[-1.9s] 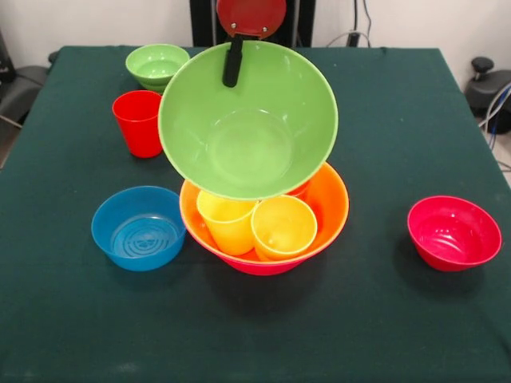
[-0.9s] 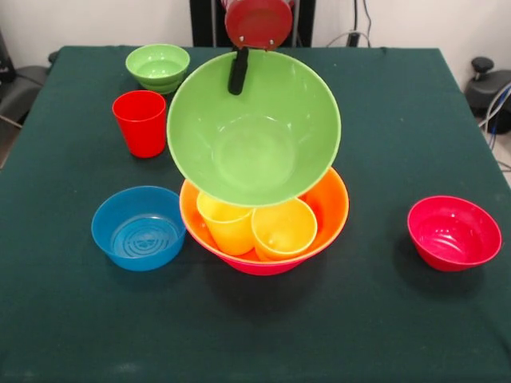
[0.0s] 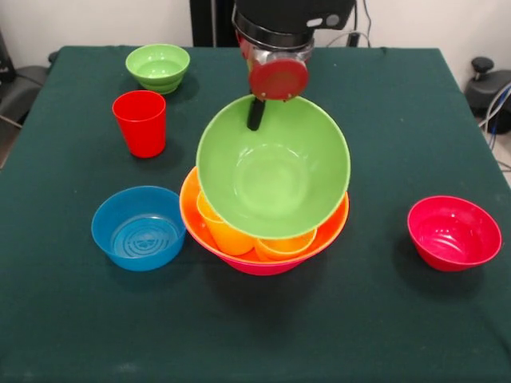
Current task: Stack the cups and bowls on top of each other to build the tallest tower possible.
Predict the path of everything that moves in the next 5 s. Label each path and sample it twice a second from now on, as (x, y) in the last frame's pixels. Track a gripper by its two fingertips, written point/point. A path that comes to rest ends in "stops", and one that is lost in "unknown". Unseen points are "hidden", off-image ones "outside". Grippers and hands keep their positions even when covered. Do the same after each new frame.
large green bowl: (273, 166) (299, 183) (308, 193) (303, 192) (289, 191) (260, 191) (259, 200) (263, 203) (268, 202) (272, 190) (268, 177)
yellow cup: (228, 216) (228, 216) (228, 216) (228, 216) (228, 216) hidden hidden hidden hidden hidden (224, 203)
robot gripper: (252, 128)/(250, 120) (275, 144)/(271, 136) (282, 154)/(278, 147) (277, 153)/(273, 146) (264, 152)/(261, 145) (239, 153)/(236, 146) (248, 164)/(244, 156) (251, 167)/(247, 160) (257, 167)/(253, 159) (259, 156)/(255, 149) (256, 146)/(252, 138)

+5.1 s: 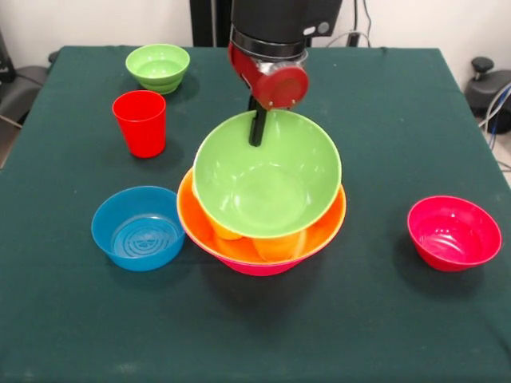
large green bowl: (267, 174) (246, 165) (238, 162) (238, 162) (237, 165) (235, 173) (230, 179) (234, 175) (242, 170) (243, 170) (248, 166)
robot gripper: (255, 144)/(251, 136) (230, 138)/(227, 131) (221, 135)/(218, 127) (222, 134)/(220, 127) (224, 137)/(218, 124) (229, 144)/(215, 119) (230, 144)/(215, 119) (230, 138)/(221, 124) (234, 133)/(230, 126) (235, 133)/(231, 126) (237, 129)/(232, 122)

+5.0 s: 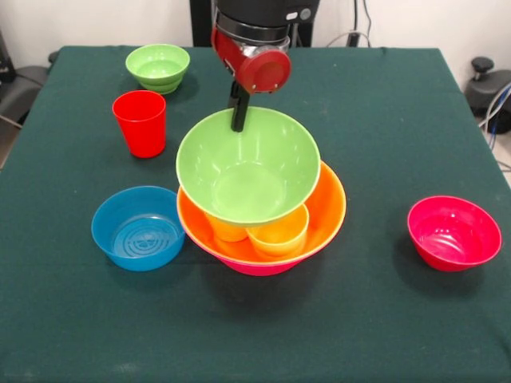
large green bowl: (248, 166) (272, 160) (275, 161) (274, 161) (272, 161) (263, 161) stops
robot gripper: (237, 129)/(232, 122) (255, 123)/(251, 117) (263, 124)/(258, 118) (259, 124)/(254, 118) (255, 124)/(251, 117) (247, 124)/(244, 117) (248, 133)/(236, 109) (248, 133)/(236, 110) (250, 114)/(239, 92) (216, 77)/(211, 55) (105, 59)/(114, 39)

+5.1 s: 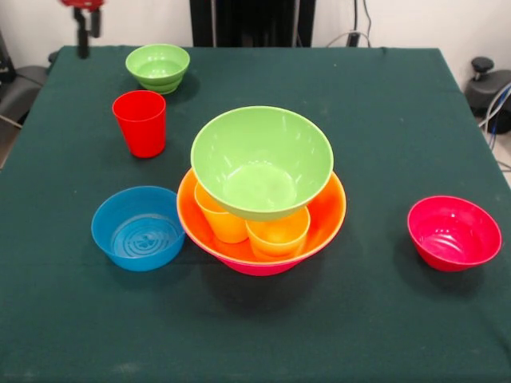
robot gripper: (83, 56)/(95, 36) (66, 66)/(78, 46) (83, 77)/(94, 56) (93, 97)/(104, 74) (92, 113)/(103, 90) (92, 117)/(104, 94) (119, 124)/(130, 101) (120, 127)/(131, 103) (119, 128)/(130, 104) (121, 132)/(132, 107) (124, 135)/(135, 111)

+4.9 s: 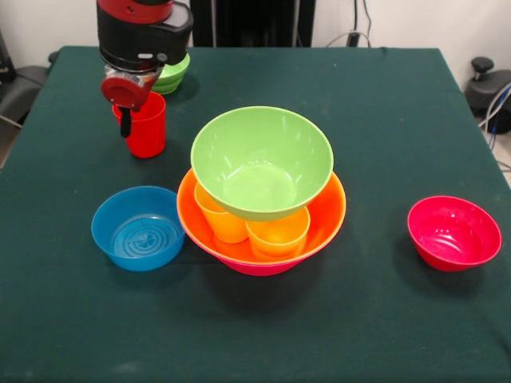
red cup: (141, 123) (141, 123) (130, 120) (133, 122) (131, 124) (124, 104) (121, 88) (137, 90) (177, 96) (180, 90) (155, 81)
robot gripper: (125, 135)/(136, 111) (121, 137)/(132, 113) (120, 130)/(123, 123) (120, 129)/(123, 121) (118, 118)/(121, 111) (109, 94)/(113, 86) (106, 75)/(110, 67) (125, 77)/(128, 69) (168, 82)/(171, 74) (172, 77)/(174, 69) (143, 67)/(146, 59)

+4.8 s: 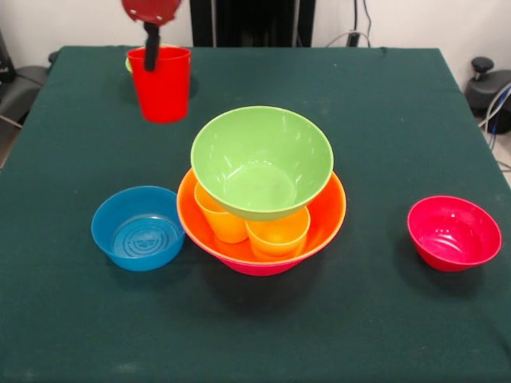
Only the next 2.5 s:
red cup: (161, 83) (141, 78) (169, 72) (190, 53) (179, 55) (168, 58)
robot gripper: (149, 69)/(152, 61) (128, 63)/(131, 55) (159, 58)/(162, 50) (182, 37)/(185, 29) (171, 36)/(173, 28) (160, 37)/(163, 29)

